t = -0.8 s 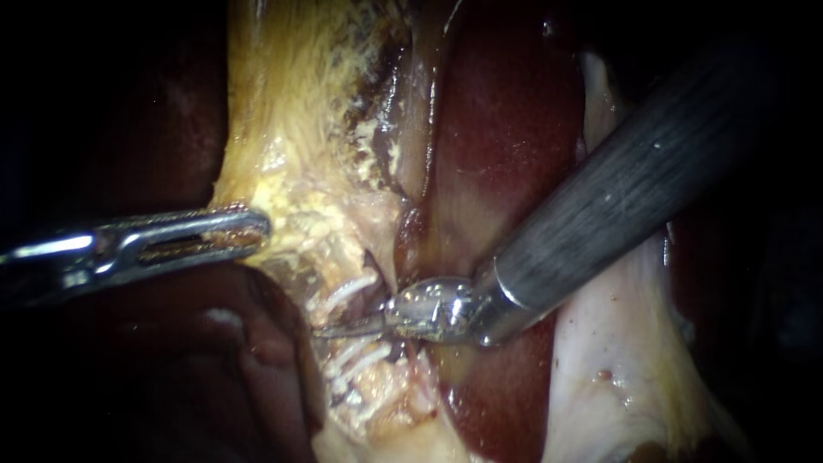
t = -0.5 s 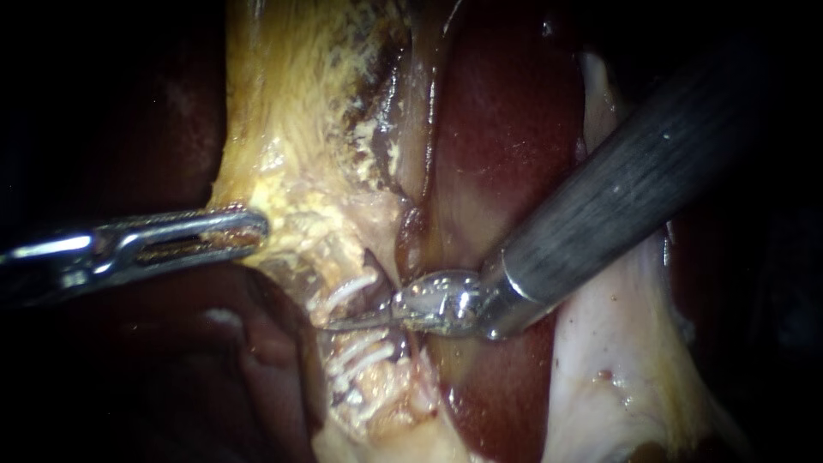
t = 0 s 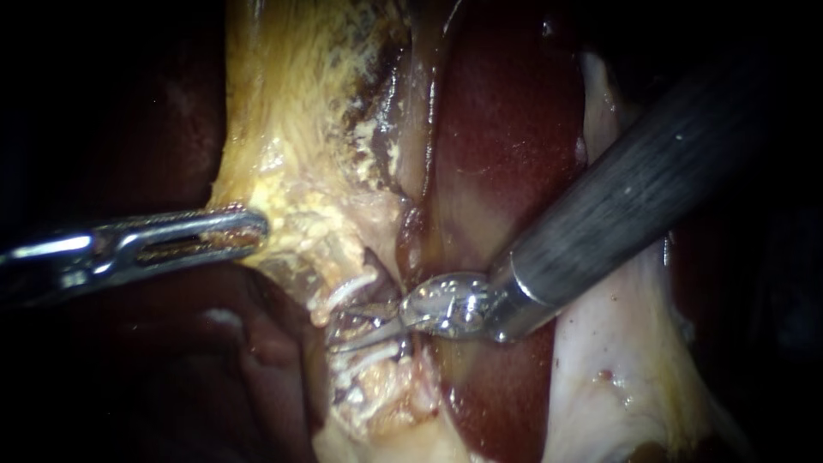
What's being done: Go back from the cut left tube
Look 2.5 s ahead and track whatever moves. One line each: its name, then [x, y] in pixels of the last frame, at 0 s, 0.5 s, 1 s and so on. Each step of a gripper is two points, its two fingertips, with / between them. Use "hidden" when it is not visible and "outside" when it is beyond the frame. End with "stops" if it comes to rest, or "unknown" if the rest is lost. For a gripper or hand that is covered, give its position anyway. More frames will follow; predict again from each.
yellow gallbladder: [312, 135] [312, 135] [312, 134] [311, 133] [324, 129] [349, 125]
left gripper: [267, 223]/[261, 240] [267, 223]/[261, 240] [266, 220]/[260, 238] [265, 218]/[259, 236] [284, 208]/[278, 225] [325, 198]/[318, 214]
right gripper: [342, 310]/[331, 350] [351, 304]/[337, 354] [403, 272]/[401, 331] [454, 240]/[466, 309] [466, 230]/[480, 301] [462, 228]/[473, 299]

